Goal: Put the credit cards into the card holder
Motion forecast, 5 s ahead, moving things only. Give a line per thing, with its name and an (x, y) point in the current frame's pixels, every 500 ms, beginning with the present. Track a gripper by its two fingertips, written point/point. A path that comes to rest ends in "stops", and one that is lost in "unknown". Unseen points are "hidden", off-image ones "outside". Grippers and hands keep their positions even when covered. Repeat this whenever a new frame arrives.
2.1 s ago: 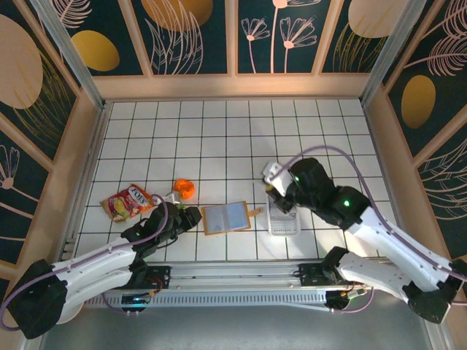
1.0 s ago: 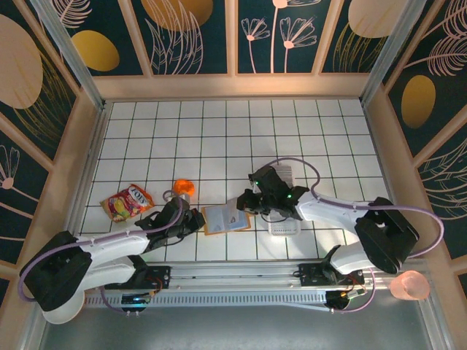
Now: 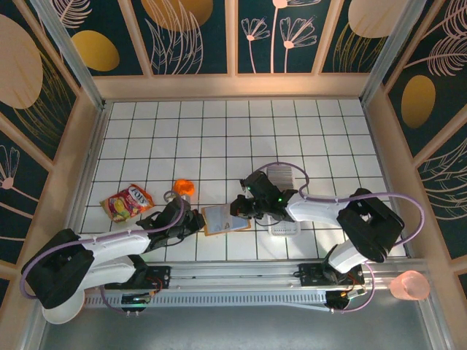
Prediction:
robot's right gripper: (231, 212)/(231, 212) (232, 211)/(232, 211) (235, 211)/(235, 211) (234, 212)/(234, 212) (232, 212)/(232, 212) (232, 214)/(232, 214) (235, 215)/(235, 215) (232, 217)/(232, 217) (229, 218)/(229, 218) (228, 214)/(228, 214) (220, 215)/(220, 215)

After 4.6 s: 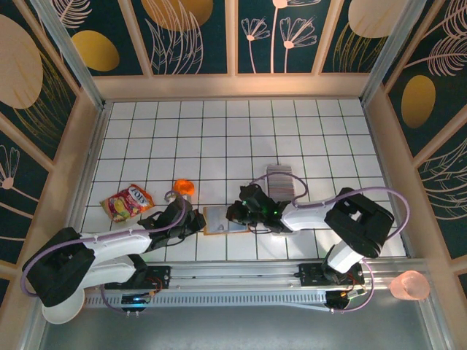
pale credit card: (222, 219) (218, 219) (217, 219) (217, 219) (217, 219) (216, 219) (215, 219) (215, 219) (214, 219) stops
robot's left gripper: (204, 221)/(204, 221) (203, 220)/(203, 220) (203, 220)/(203, 220) (203, 220)/(203, 220) (203, 220)/(203, 220) (203, 220)/(203, 220) (202, 221)/(202, 221) (200, 218)/(200, 218) (187, 212)/(187, 212) (177, 214)/(177, 214) (168, 211)/(168, 211)
robot's right gripper: (228, 215)/(228, 215) (220, 215)/(220, 215) (226, 213)/(234, 214) (231, 222)/(238, 223) (233, 226)/(242, 226) (224, 224)/(233, 225) (218, 221)/(227, 223) (214, 221)/(223, 223) (208, 222)/(216, 223) (192, 215)/(201, 216) (176, 198)/(185, 199)

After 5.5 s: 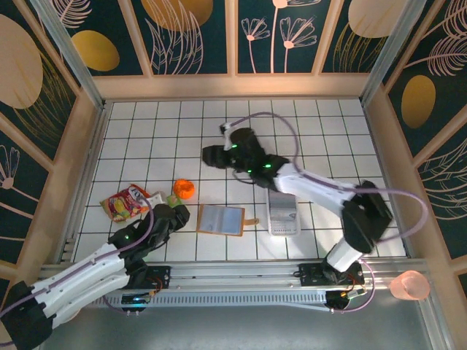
pale credit card: (283, 215) hidden hidden hidden hidden hidden hidden hidden hidden hidden (250, 180)
robot's left gripper: (177, 214)/(185, 209) (191, 216)/(201, 212) (195, 220)/(206, 216) (195, 221)/(206, 217) (196, 220)/(206, 216) (196, 219)/(206, 215) (198, 219)/(207, 216) (198, 220)/(207, 216) (198, 220)/(206, 217) (198, 219)/(204, 217) (200, 219)/(201, 218)
robot's right gripper: (203, 153)/(213, 152) (258, 194)/(266, 172) (280, 221)/(278, 197) (284, 217)/(280, 194) (283, 215)/(279, 195) (284, 211)/(281, 198) (284, 209)/(283, 202) (284, 207)/(284, 204) (285, 207)/(285, 207) (283, 207)/(283, 206) (253, 182)/(253, 182)

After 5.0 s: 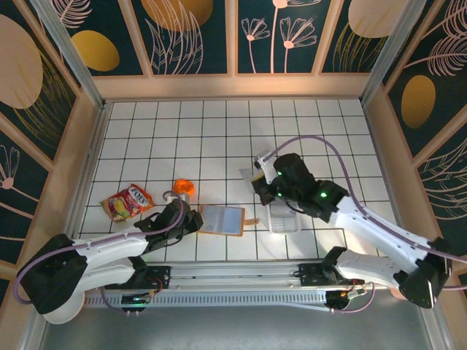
pale credit card: (250, 180) (224, 212) (224, 215) (223, 218) (224, 219) (224, 220) (225, 220) (223, 219) (222, 219) (220, 219) (216, 219)
robot's right gripper: (254, 182)/(254, 182) (228, 208)/(228, 208) (230, 217)/(230, 217) (227, 217)/(227, 217) (226, 218)/(226, 218) (227, 219)/(228, 219) (229, 219)/(229, 219) (228, 218)/(228, 218) (226, 218)/(226, 218) (224, 219)/(224, 219) (220, 219)/(220, 219)

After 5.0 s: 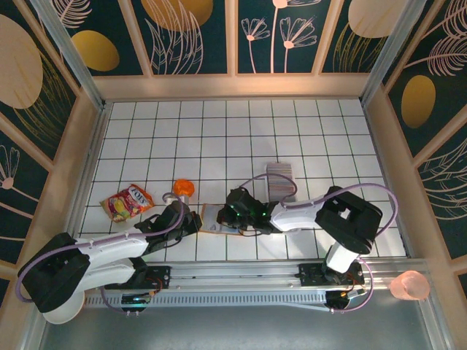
robot's right gripper: (219, 219)/(219, 219) (223, 219)/(229, 220) (227, 219)/(227, 219) (223, 220)/(223, 220) (217, 220)/(217, 220) (232, 224)/(236, 225) (228, 227)/(237, 228) (219, 223)/(227, 225) (212, 220)/(219, 222) (198, 212)/(206, 215) (207, 196)/(215, 195)

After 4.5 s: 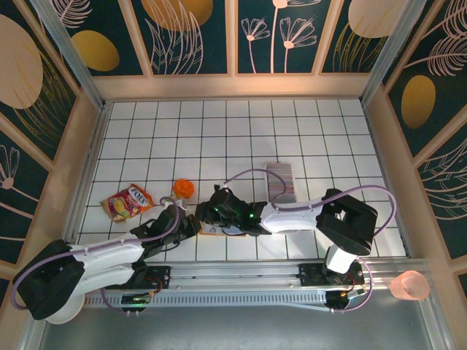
pale credit card: hidden hidden hidden hidden hidden hidden hidden hidden hidden (247, 190) (239, 208)
robot's right gripper: (198, 212)/(206, 214) (207, 195)/(216, 195) (261, 199)/(269, 181) (287, 216)/(286, 193) (281, 211)/(279, 191) (282, 207)/(280, 196) (283, 204)/(282, 200) (283, 204)/(283, 203) (282, 208)/(282, 208) (255, 186)/(255, 186) (242, 210)/(242, 210)

